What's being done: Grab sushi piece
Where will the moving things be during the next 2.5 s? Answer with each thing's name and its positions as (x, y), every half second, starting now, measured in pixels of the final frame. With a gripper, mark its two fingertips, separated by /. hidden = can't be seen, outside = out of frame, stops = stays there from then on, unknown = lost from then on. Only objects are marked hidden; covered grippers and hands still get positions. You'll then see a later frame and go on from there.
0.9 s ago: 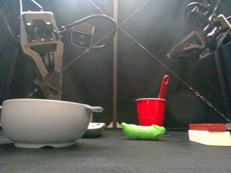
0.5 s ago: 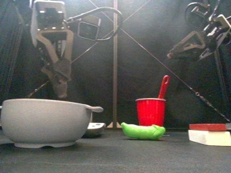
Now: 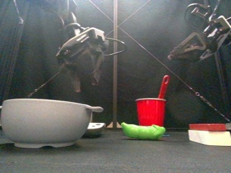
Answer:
left gripper: (78, 91)/(95, 85) (76, 96)/(93, 92) (76, 107)/(95, 103) (77, 116)/(97, 111) (79, 117)/(99, 111) (78, 119)/(98, 113)

